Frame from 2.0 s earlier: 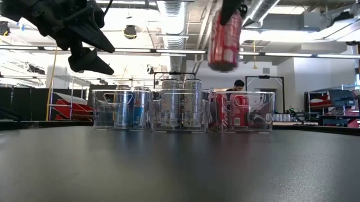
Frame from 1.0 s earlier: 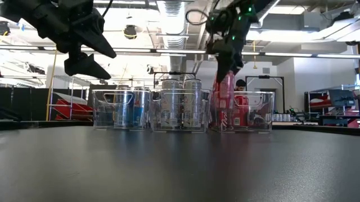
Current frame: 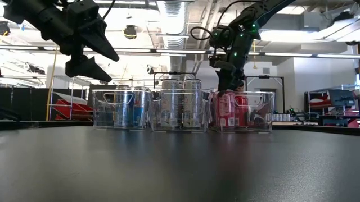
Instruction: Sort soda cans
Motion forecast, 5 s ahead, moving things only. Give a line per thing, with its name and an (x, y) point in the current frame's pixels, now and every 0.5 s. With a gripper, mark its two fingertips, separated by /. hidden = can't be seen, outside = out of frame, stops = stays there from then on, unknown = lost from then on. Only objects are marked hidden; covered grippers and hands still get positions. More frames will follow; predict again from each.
robot's left gripper: (111, 79)/(117, 60) (112, 78)/(116, 59) (114, 71)/(110, 47) (114, 69)/(106, 45) (114, 67)/(104, 45) (111, 64)/(97, 40) stops
robot's right gripper: (219, 96)/(226, 98) (227, 66)/(238, 72) (285, 39)/(300, 54) outside outside outside outside outside outside outside (270, 75)/(304, 81)

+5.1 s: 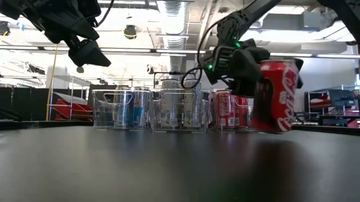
red Star Wars Coca-Cola can: (275, 96) (273, 101) (274, 103) (276, 104) (276, 104) (276, 98) (275, 68) (255, 53) (248, 83) (242, 107) (244, 111)
robot's left gripper: (109, 63)/(96, 39) (107, 62)/(93, 37) (107, 62)/(93, 37) (104, 66)/(90, 43) (108, 66)/(92, 49) (108, 66)/(96, 48) (112, 69)/(105, 54) (115, 71)/(111, 57) (114, 72)/(112, 56) (113, 74)/(112, 56) (109, 79)/(109, 63)
robot's right gripper: (264, 80)/(298, 83) (257, 80)/(292, 89) (262, 83)/(301, 93) (254, 61)/(282, 74) (256, 59)/(279, 73) (263, 84)/(282, 91) (280, 59)/(291, 65) (251, 38)/(263, 46) (243, 72)/(254, 74) (235, 94)/(245, 95) (236, 100)/(247, 100)

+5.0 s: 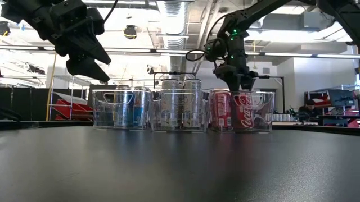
robot's left gripper: (109, 79)/(109, 63) (110, 76)/(110, 57) (129, 36)/(127, 22) (125, 22)/(125, 21) outside outside (94, 5)/(94, 5) (87, 30)/(87, 30) (80, 29)/(80, 29) (72, 37)/(72, 37) (71, 49)/(71, 49)
robot's right gripper: (236, 100)/(247, 100) (235, 75)/(250, 78) (240, 2)/(250, 14) outside outside outside outside (259, 9)/(259, 9) (281, 2)/(281, 2) (287, 15)/(287, 15) (295, 12)/(295, 12)

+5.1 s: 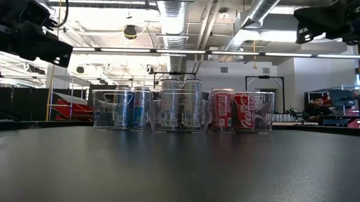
robot's left gripper: (71, 49)/(71, 49) (77, 44)/(77, 44) (82, 45)/(82, 45) (78, 46)/(78, 46) (78, 47)/(78, 47) (78, 48)/(78, 48) (80, 58)/(80, 58) stops
robot's right gripper: (296, 13)/(296, 13) (296, 21)/(296, 21) (297, 30)/(297, 30) (295, 22)/(295, 22) (297, 27)/(297, 27) (300, 21)/(300, 21) (291, 45)/(291, 45) stops

